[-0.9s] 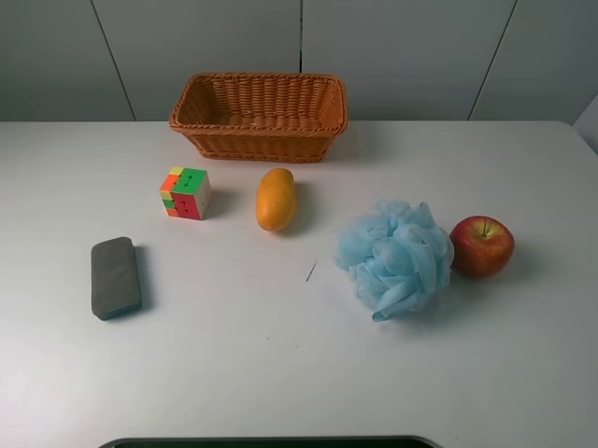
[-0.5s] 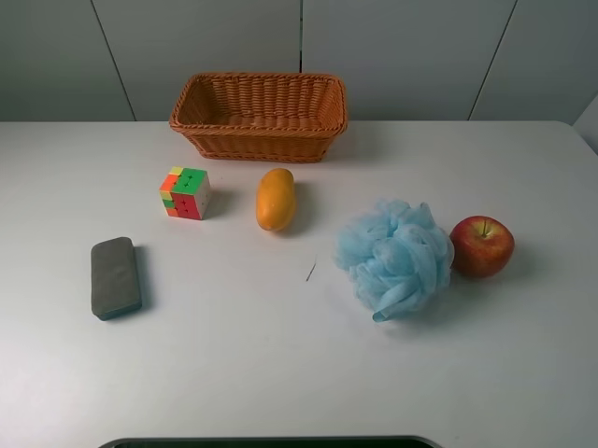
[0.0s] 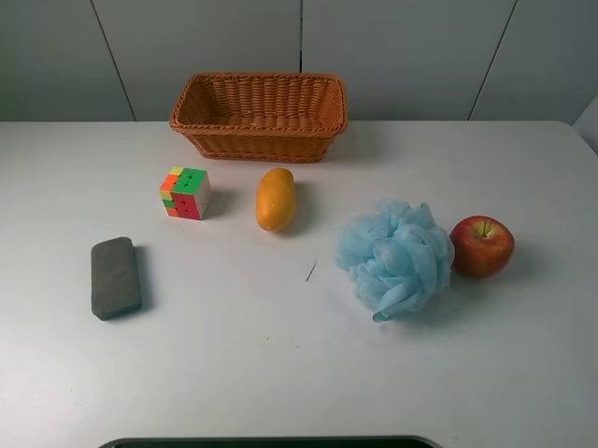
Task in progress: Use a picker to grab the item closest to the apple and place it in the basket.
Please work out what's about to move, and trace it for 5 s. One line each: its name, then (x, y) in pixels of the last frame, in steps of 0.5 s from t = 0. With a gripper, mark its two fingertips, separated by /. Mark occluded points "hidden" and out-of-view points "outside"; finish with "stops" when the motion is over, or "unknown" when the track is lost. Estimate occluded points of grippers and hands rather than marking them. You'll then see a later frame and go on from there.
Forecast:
blue mesh bath sponge: (394, 259) (394, 259) (394, 259) (394, 259) (395, 261) (393, 268) (393, 269) (394, 269) (389, 230) (351, 139) (312, 48)
black robot gripper: outside outside (537, 171)/(572, 172) (412, 221)/(473, 218) (375, 264)/(415, 255) (368, 296)/(396, 282) (373, 295)/(398, 281) (374, 295)/(399, 281) (364, 251)/(392, 231) (325, 151)/(353, 134) (286, 50)/(313, 38)

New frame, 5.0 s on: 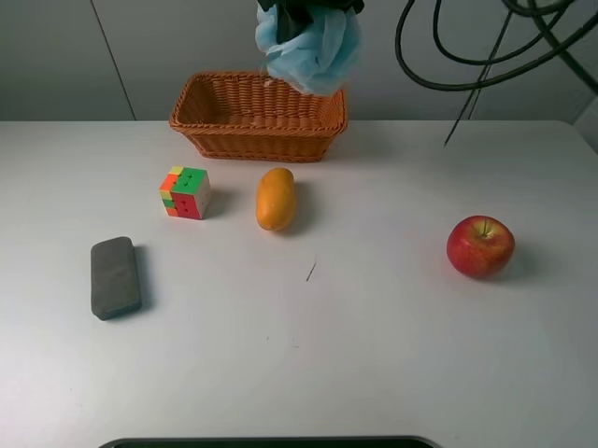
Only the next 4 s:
blue mesh bath sponge: (309, 41) (285, 44) (280, 65) (269, 96) (265, 94) (260, 93) stops
black robot gripper: (283, 42)/(310, 30) (269, 40)/(293, 37) (264, 76)/(285, 73) (257, 80)/(305, 72) (262, 68)/(318, 57) (285, 20)/(353, 8) outside outside outside

